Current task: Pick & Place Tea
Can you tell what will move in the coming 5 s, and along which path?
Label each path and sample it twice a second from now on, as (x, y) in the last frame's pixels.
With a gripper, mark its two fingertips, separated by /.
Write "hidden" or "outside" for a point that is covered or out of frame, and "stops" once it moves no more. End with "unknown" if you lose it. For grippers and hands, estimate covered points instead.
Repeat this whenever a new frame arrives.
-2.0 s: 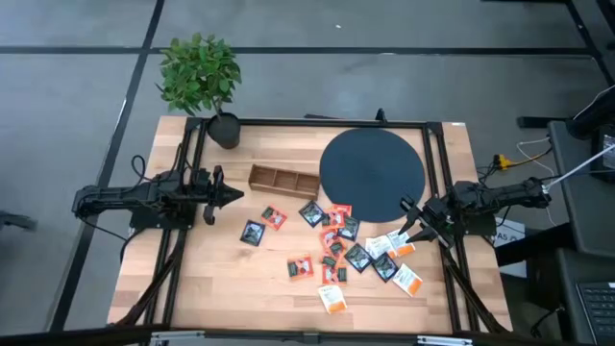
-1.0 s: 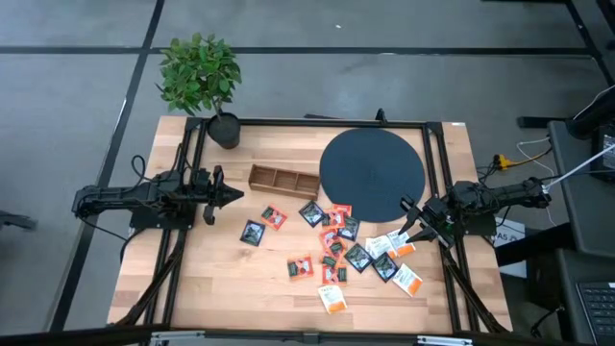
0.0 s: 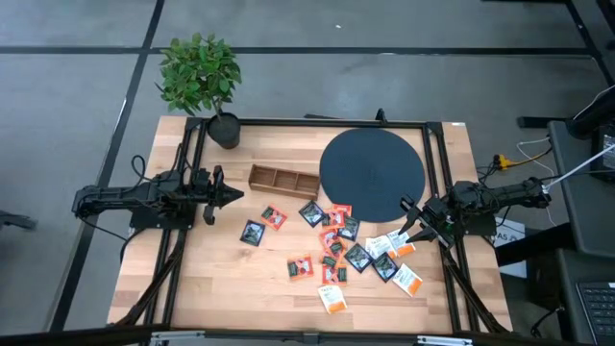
robot's left gripper: (245, 195)/(244, 195) (245, 195)/(244, 195) (245, 195)/(244, 195) (245, 195)/(244, 196) (245, 195)/(244, 195) (245, 187)/(245, 188) (245, 187)/(245, 188) (244, 181)/(244, 182) (242, 172)/(242, 173) (242, 173)/(243, 173) (251, 166)/(251, 167)
robot's right gripper: (406, 242)/(399, 235) (406, 242)/(399, 235) (406, 242)/(399, 235) (406, 242)/(399, 235) (406, 242)/(399, 235) (406, 242)/(399, 235) (407, 244)/(400, 236) (389, 215)/(387, 206) (389, 215)/(387, 206) (387, 204)/(386, 196) (391, 182)/(391, 182)

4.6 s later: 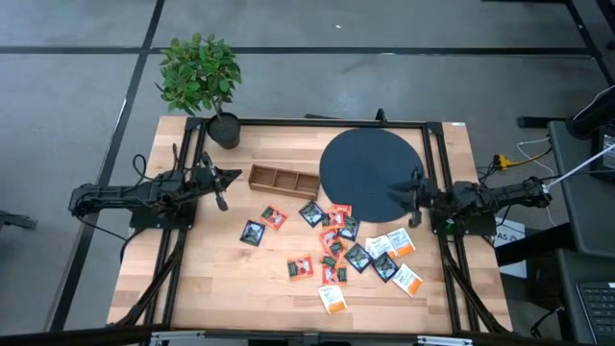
robot's left gripper: (243, 172)/(243, 172) (255, 167)/(255, 167) (267, 170)/(267, 171) (279, 187)/(279, 187) (294, 207)/(294, 207) (308, 219)/(308, 219) (307, 224)/(307, 224) stops
robot's right gripper: (387, 192)/(388, 184) (390, 182)/(390, 181) (375, 179)/(375, 178) (365, 190)/(365, 188) (361, 208)/(361, 205) (359, 222)/(359, 213) (357, 233)/(359, 219) (353, 230)/(355, 216) (350, 232)/(352, 218) (351, 229)/(352, 218) (352, 223)/(352, 222)

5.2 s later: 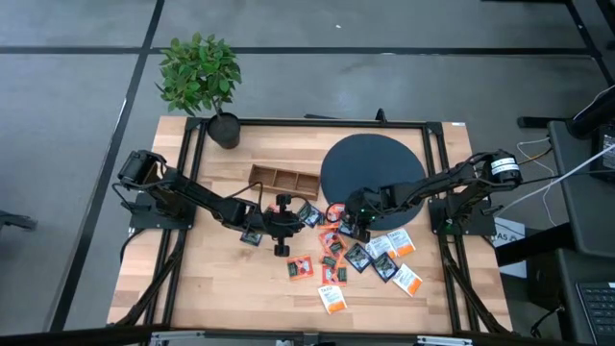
dark blue tea packet: (347, 225) (348, 219) (345, 211) (337, 199) (328, 187) (323, 181) stops
robot's left gripper: (305, 226)/(305, 226) (305, 226)/(305, 226) (298, 220)/(298, 220) (280, 211)/(280, 211) (272, 199)/(272, 199) (286, 180)/(286, 182) (303, 175)/(305, 185) (311, 170)/(315, 182) (313, 174)/(316, 186) (317, 174)/(319, 186) (318, 177)/(319, 182)
robot's right gripper: (352, 222)/(352, 221) (355, 217)/(355, 217) (353, 205)/(353, 205) (345, 190)/(345, 190) (333, 179)/(333, 179) (326, 178)/(326, 178) stops

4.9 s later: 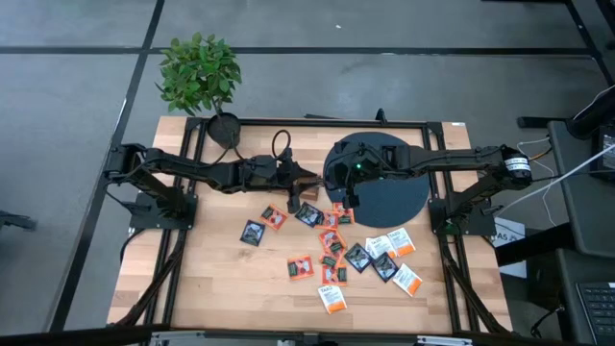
dark blue tea packet: (320, 181) (319, 181) (314, 181) (294, 179) (275, 168) (267, 170) stops
robot's left gripper: (318, 176)/(319, 183) (318, 180)/(318, 180) (312, 180)/(312, 180) (294, 176)/(294, 176) (271, 168)/(271, 168) (263, 170)/(263, 170) stops
robot's right gripper: (324, 180)/(324, 180) (324, 180)/(324, 180) (323, 183)/(322, 174) (325, 175)/(325, 161) (323, 175)/(323, 174) (325, 193)/(325, 193) (322, 191)/(322, 191) stops

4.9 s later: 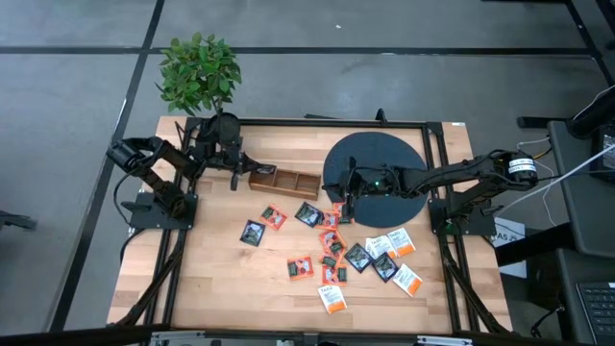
robot's left gripper: (263, 167)/(263, 167) (263, 165)/(263, 167) (263, 161)/(263, 166) (266, 154)/(266, 159) (268, 153)/(268, 158) (272, 159)/(272, 164) (270, 157)/(271, 162) (275, 160)/(275, 165) (270, 160)/(269, 165) stops

